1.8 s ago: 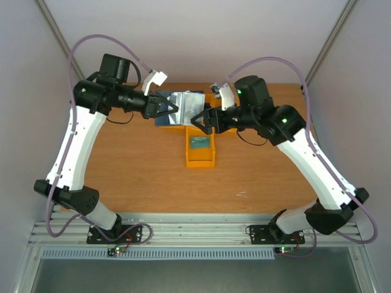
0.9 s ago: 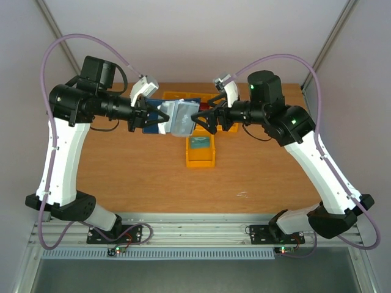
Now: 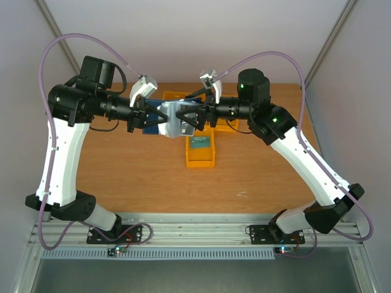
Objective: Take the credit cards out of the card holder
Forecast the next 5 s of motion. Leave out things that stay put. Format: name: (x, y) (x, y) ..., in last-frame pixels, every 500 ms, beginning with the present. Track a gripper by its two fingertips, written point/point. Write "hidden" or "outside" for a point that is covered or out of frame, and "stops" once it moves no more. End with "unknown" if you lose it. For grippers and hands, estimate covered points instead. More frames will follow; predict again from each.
blue card holder: (171, 118) (171, 115) (174, 114) (175, 116) (176, 118) (177, 118) (191, 117) (193, 119) (176, 122) (175, 119) (180, 121)
robot's left gripper: (168, 118)/(168, 119) (167, 115)/(167, 116) (168, 109)/(174, 123) (172, 115)/(172, 115) (172, 118)/(172, 118) (171, 120)/(171, 120) (148, 105)/(162, 114) (172, 119)/(176, 123) (175, 116)/(178, 118) (177, 118)/(178, 118) (177, 119)/(177, 119)
robot's right gripper: (178, 120)/(184, 96) (179, 111)/(180, 109) (182, 108)/(182, 107) (181, 112)/(183, 108) (193, 125)/(198, 107) (192, 121)/(192, 120) (204, 110)/(205, 109) (198, 124)/(200, 123) (186, 123)/(186, 122) (184, 121)/(184, 120) (189, 123)/(190, 119)

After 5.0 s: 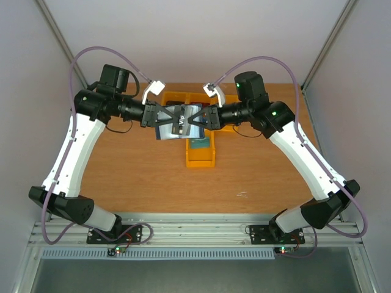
blue card holder: (180, 121) (187, 120) (205, 137) (198, 183) (208, 195) stops
black VIP card: (181, 120) (176, 118) (165, 120) (166, 125) (172, 136) (174, 146) (188, 133) hidden hidden hidden hidden
robot's left gripper: (176, 119)/(176, 119) (170, 118)/(170, 118) (161, 119)/(161, 119) (160, 119)/(160, 119) (167, 134)/(167, 134) (172, 147)/(172, 147) (170, 134)/(173, 147) (187, 112)/(193, 132) (200, 112)/(200, 123) (199, 112)/(199, 112) (187, 115)/(187, 115)
robot's right gripper: (189, 122)/(190, 120) (198, 119)/(198, 119) (213, 134)/(214, 133) (204, 184)/(211, 184) (206, 148)/(222, 136) (185, 147)/(187, 135) (187, 134)/(187, 134) (200, 121)/(201, 122) (202, 113)/(202, 113) (202, 111)/(202, 111) (215, 105)/(226, 120)

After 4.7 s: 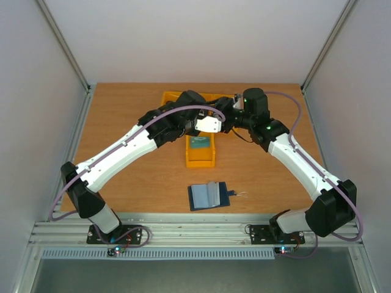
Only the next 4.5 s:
robot's left gripper: (198, 113)/(198, 113) (175, 112)/(175, 112) (176, 100)/(176, 100) (178, 102)/(178, 102) (178, 102)/(178, 102) (177, 103)/(177, 107) (177, 97)/(177, 112) (167, 80)/(175, 101) (110, 84)/(134, 86) (109, 138)/(130, 136)
robot's right gripper: (202, 106)/(207, 116) (226, 106)/(240, 119) (234, 111)/(252, 120) (232, 109)/(249, 119) (233, 108)/(249, 119) (232, 108)/(248, 118) (232, 107)/(247, 118) (237, 105)/(253, 114) (260, 114)/(285, 111) (260, 133)/(285, 129)

